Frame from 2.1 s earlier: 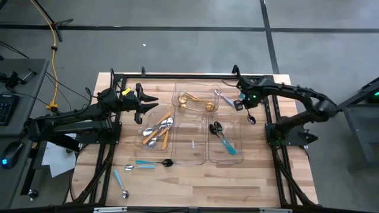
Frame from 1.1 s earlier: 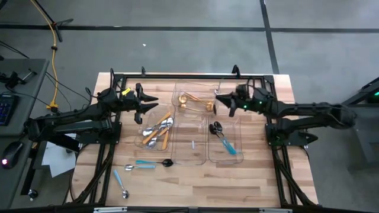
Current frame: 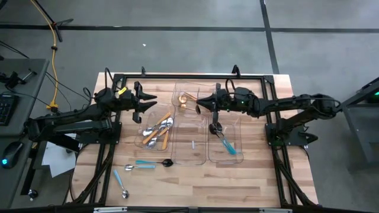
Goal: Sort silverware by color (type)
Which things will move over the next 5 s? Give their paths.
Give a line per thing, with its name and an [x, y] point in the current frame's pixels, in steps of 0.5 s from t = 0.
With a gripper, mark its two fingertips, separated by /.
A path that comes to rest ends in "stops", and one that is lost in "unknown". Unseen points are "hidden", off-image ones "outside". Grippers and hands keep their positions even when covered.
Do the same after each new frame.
black spoon with teal handle: [198, 105] [198, 106] [212, 120] [222, 132] [224, 135] [225, 138] stops
robot's right gripper: [197, 101]/[197, 101] [197, 103]/[197, 103] [209, 120]/[209, 120] [222, 131]/[222, 131] [223, 136]/[223, 136] [224, 136]/[224, 136] [224, 136]/[224, 136] [222, 137]/[225, 134] [224, 121]/[228, 116] [222, 117]/[225, 113] [204, 106]/[205, 101]

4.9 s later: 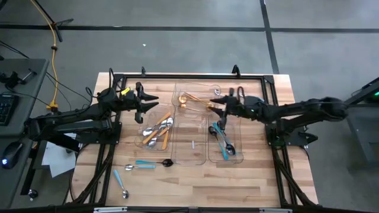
robot's right gripper: [208, 106]/[210, 101] [194, 106]/[195, 100] [192, 109]/[192, 102] [209, 102]/[210, 96] [211, 102]/[213, 96] [211, 102]/[212, 96] [211, 103]/[212, 97] [211, 103]/[212, 97] [211, 102]/[212, 96] [224, 82]/[229, 80] [236, 89]/[241, 88]

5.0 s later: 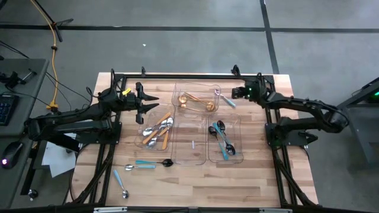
silver spoon with light blue handle: [225, 98] [225, 98] [225, 98] [225, 98] [225, 98] [225, 98] [225, 98] [226, 98] [227, 96] [226, 93] [217, 87]
robot's right gripper: [236, 89]/[241, 88] [229, 99]/[233, 98] [228, 102]/[232, 101] [229, 104]/[233, 102] [232, 105]/[235, 104] [233, 104]/[236, 102] [233, 105]/[237, 103] [232, 105]/[235, 103] [234, 104]/[234, 104] [232, 101]/[233, 101] [226, 92]/[227, 91]

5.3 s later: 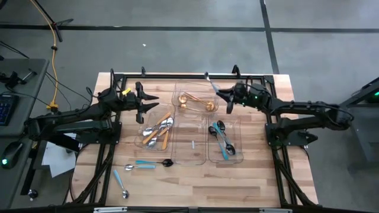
silver spoon with light blue handle: [212, 83] [211, 84] [211, 85] [210, 87] [205, 92] [185, 100] [178, 105] [177, 105] [178, 106] [177, 105] [176, 112]
robot's left gripper: [159, 98]/[159, 103] [163, 98]/[163, 102] [164, 98]/[164, 102] [163, 97]/[163, 101] [167, 98]/[167, 103] [176, 100]/[176, 104] [178, 105]/[177, 110] [180, 104]/[179, 112] [183, 105]/[182, 113] [183, 107]/[183, 108] [180, 107]/[180, 108]
robot's right gripper: [217, 92]/[218, 91] [214, 93]/[215, 92] [214, 94]/[214, 93] [214, 95]/[214, 94] [209, 100]/[209, 99] [190, 107]/[190, 106] [184, 111]/[185, 110] [184, 111]/[184, 110] [184, 113]/[184, 111] [185, 114]/[185, 111] [193, 108]/[194, 102]

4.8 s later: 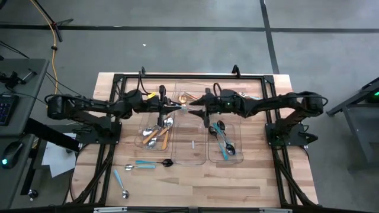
silver spoon with light blue handle: [177, 105] [175, 126] [184, 133] [188, 134] [190, 135] [201, 139] stops
robot's left gripper: [181, 106]/[181, 106] [184, 128]/[184, 129] [190, 139]/[190, 140] [193, 138]/[192, 139] [192, 138]/[191, 140] [193, 137]/[191, 141] [188, 124]/[187, 129] [169, 104]/[169, 109] [165, 106]/[165, 112] stops
robot's right gripper: [188, 112]/[189, 106] [198, 106]/[200, 99] [198, 106]/[200, 99] [198, 106]/[201, 99] [198, 106]/[201, 99] [198, 106]/[201, 99] [199, 106]/[201, 100] [198, 106]/[201, 99] [198, 104]/[200, 97] [198, 105]/[201, 98] [215, 85]/[220, 81]

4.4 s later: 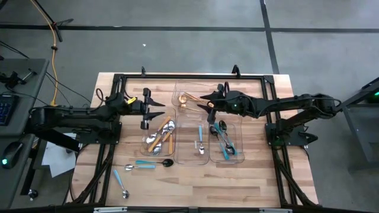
robot's right gripper: [198, 104]/[200, 98] [209, 89]/[214, 84] [235, 82]/[241, 80] [243, 91]/[248, 90] [246, 94]/[252, 94] [244, 96]/[250, 95] [243, 92]/[249, 92] [237, 96]/[243, 96] [243, 99]/[249, 99] [242, 99]/[247, 99] [236, 91]/[242, 91]

